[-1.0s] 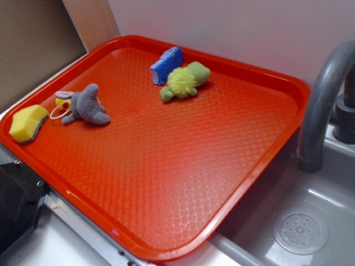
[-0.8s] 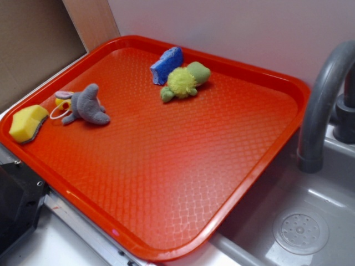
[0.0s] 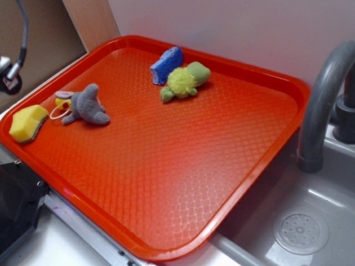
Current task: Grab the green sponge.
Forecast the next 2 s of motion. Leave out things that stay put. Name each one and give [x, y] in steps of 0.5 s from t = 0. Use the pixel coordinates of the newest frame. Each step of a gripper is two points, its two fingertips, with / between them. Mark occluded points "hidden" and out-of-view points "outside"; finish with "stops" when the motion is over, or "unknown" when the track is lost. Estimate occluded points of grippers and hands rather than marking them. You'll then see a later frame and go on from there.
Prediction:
yellow sponge with dark green scouring pad: [28, 124] [28, 124] [28, 124] [26, 116] [23, 108]
yellow rubber duck: [65, 102] [65, 102] [65, 102] [69, 99] [72, 96]
robot's right gripper: outside/[32, 87] [5, 105]/[39, 115] [27, 120]/[61, 129] [44, 119]/[76, 128] [40, 119]/[63, 128]

